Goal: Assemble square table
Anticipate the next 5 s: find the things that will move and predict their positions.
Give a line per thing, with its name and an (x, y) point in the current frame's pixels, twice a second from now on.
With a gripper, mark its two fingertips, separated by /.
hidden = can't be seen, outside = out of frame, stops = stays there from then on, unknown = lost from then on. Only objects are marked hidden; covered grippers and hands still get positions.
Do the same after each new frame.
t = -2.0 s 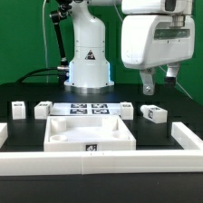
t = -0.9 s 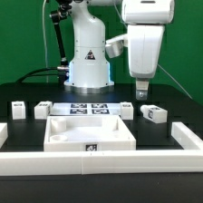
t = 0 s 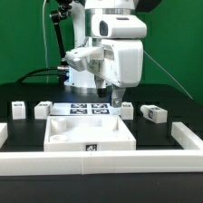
white square tabletop: (88, 134) (88, 134) (89, 134) (91, 135) (92, 135) (100, 135) (113, 135) (133, 138) (142, 139) stops
gripper: (114, 106)/(102, 98) (101, 111)/(93, 102) (88, 125)/(82, 115) (86, 126)/(83, 119) (84, 123)/(84, 122) (86, 123)/(85, 122) (108, 123)/(108, 122) (128, 125)/(128, 124) (133, 125)/(132, 124) (132, 129)/(128, 119) (140, 111)/(139, 102)

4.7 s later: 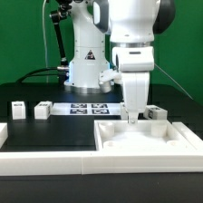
white table leg: (154, 114) (154, 114) (154, 114) (154, 114) (154, 114) (154, 114) (154, 114) (154, 114) (154, 114) (155, 114) (154, 102)
gripper: (133, 122)/(130, 112) (143, 108)/(142, 100) (140, 108)/(144, 101) (144, 107)/(163, 101) (147, 107)/(171, 103) (147, 109)/(171, 104) (150, 109)/(174, 104) (151, 112)/(173, 107) (148, 115)/(170, 109) (152, 114)/(166, 110) (154, 114)/(164, 111)

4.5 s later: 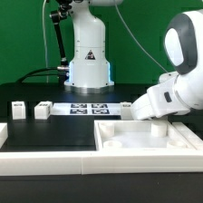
white table leg: (155, 114) (154, 102) (154, 90) (154, 89) (151, 86) (148, 83) (147, 88) (153, 100) (157, 103) (167, 110) (168, 113)
gripper: (152, 114)/(166, 110) (154, 114)/(164, 111) (150, 93)/(160, 89) (151, 90)/(161, 86) (145, 82)/(155, 78) (143, 84)/(154, 80) (137, 83)/(149, 80) (146, 97)/(159, 94) (141, 99)/(155, 97) (157, 105)/(172, 103) (158, 107)/(173, 105)

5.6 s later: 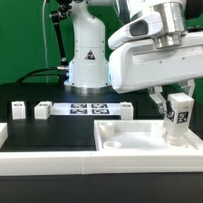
white table leg: (178, 117) (172, 118) (174, 117) (176, 117) (178, 117) (180, 121) (180, 125) stops
gripper: (169, 112)/(183, 108) (162, 112)/(177, 110) (165, 111)/(179, 109) (167, 110)/(181, 108) (171, 110)/(184, 108) (171, 117)/(185, 114) (171, 120)/(185, 118) (163, 121)/(192, 117) (165, 111)/(196, 106) (169, 112)/(198, 106) (168, 115)/(198, 105)

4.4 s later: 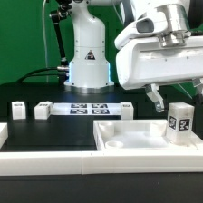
gripper: (167, 110)/(197, 105) (169, 114)/(199, 105) (169, 115)/(199, 104) (162, 115)/(193, 105) (162, 115)/(195, 106) (161, 115)/(194, 107) (171, 116)/(186, 113) (171, 116)/(186, 113) (169, 116)/(187, 115) (171, 115)/(187, 117) (175, 115)/(187, 118)

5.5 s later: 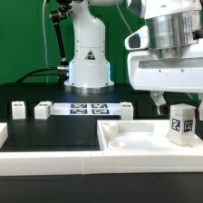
gripper: (167, 115)/(199, 118) (164, 117)/(201, 116) (166, 116)/outside (168, 117)/(199, 110) (173, 117)/(189, 113) (173, 117)/(188, 114) (173, 116)/(191, 116) (175, 115)/(191, 117) (174, 115)/(194, 118) (165, 115)/outside (165, 116)/(201, 114)

